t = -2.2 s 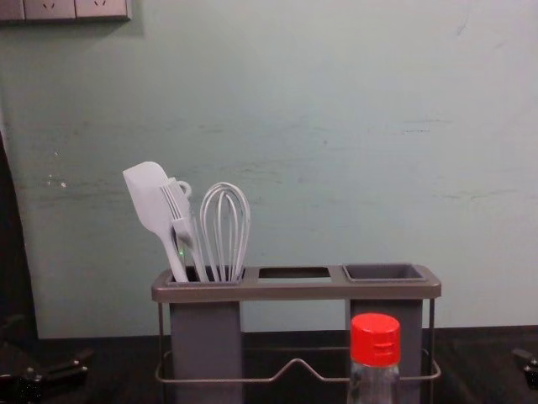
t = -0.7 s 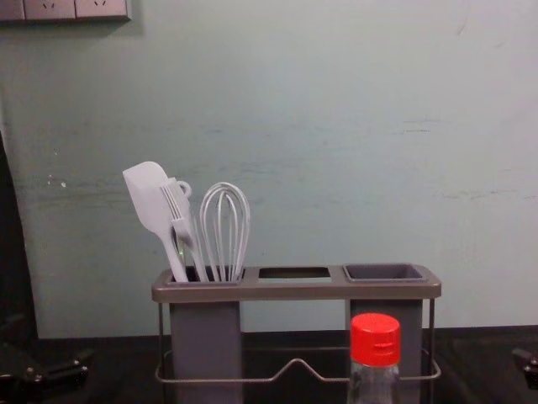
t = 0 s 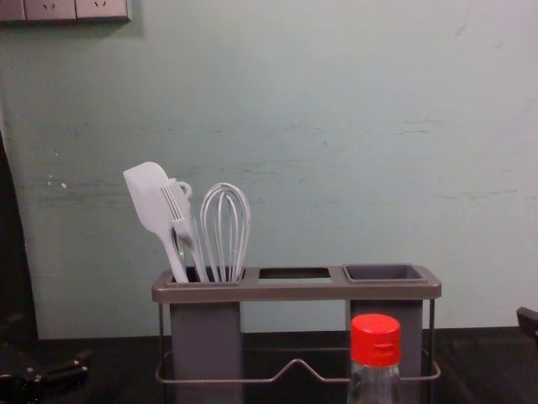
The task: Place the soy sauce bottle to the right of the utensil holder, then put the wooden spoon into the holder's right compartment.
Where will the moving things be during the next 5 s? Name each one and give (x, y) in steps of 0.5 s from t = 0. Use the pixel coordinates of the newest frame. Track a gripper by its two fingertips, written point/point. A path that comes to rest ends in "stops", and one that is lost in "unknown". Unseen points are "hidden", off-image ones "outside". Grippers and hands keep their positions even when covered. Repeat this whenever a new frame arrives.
soy sauce bottle with red cap: (373, 396) (373, 396) (373, 396) (373, 396) (373, 396) (373, 396) (375, 395) (404, 391) (446, 389) hidden (527, 366)
robot's right gripper: (524, 320)/outside (475, 334)/(523, 276) (386, 369)/(430, 312) (328, 357)/(375, 307) (312, 358)/(360, 313) (308, 363)/(355, 317) (317, 350)/(346, 323) (328, 341)/(346, 322) (444, 330)/(462, 311) (531, 319)/outside (508, 278)/(528, 271)

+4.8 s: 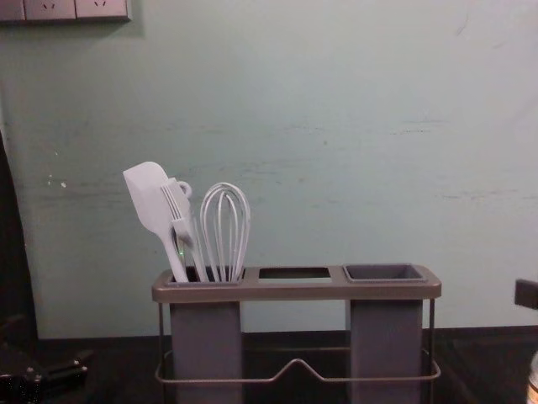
soy sauce bottle with red cap: (535, 377) (516, 350) (497, 330) (490, 332) (485, 339) stops
robot's right gripper: (521, 292)/outside (479, 264)/(498, 258) (461, 249)/(480, 243) (455, 257)/(474, 251) (447, 272)/(465, 265) (443, 273)/(470, 264) (434, 277)/(481, 261) (439, 255)/(489, 236) (459, 205)/(514, 183) (463, 196)/(515, 168) (364, 244)/(411, 203)

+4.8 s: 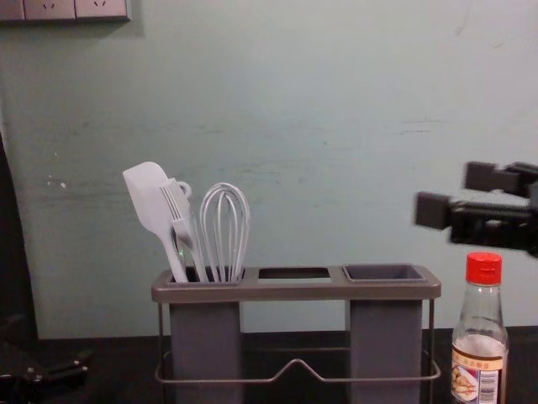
robot's right gripper: (414, 213)/(460, 177) (273, 352)/(334, 305) outside outside outside outside outside outside outside outside outside

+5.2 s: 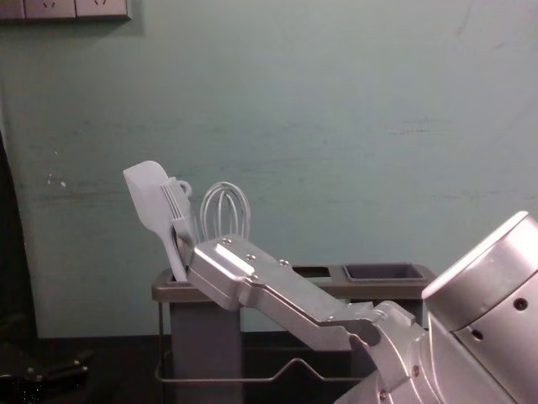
wooden spoon: hidden hidden (271, 347) (336, 202) (361, 118) (349, 132) (343, 157) (349, 174) (366, 177) (382, 180) (381, 211)
robot's right gripper: outside outside (176, 296)/(241, 245) (257, 122)/(324, 92) (296, 49)/(358, 27) (294, 72)/(348, 50) (291, 110)/(341, 88) (296, 133)/(346, 111) (327, 117)/(380, 96) (350, 127)/(404, 105) (346, 185)/(399, 161)

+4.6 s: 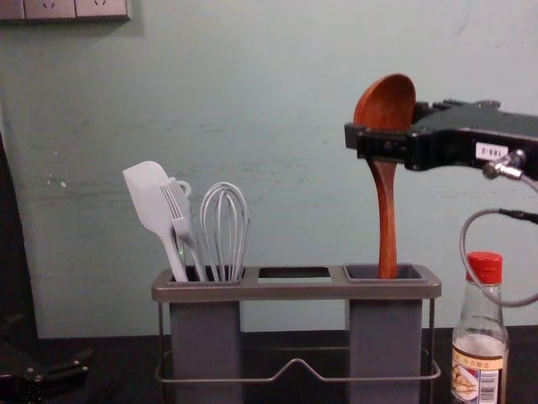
wooden spoon: (385, 181) (380, 219) (375, 257) (377, 263) (357, 276) stops
robot's right gripper: (352, 137)/(406, 114) (344, 193)/(398, 169) (342, 212)/(395, 188) (344, 221)/(397, 196) (339, 221)/(403, 192) (349, 206)/(415, 175) (395, 191)/(471, 154) (445, 285)/(530, 243) (471, 385)/outside (468, 395)/outside (468, 396)/outside

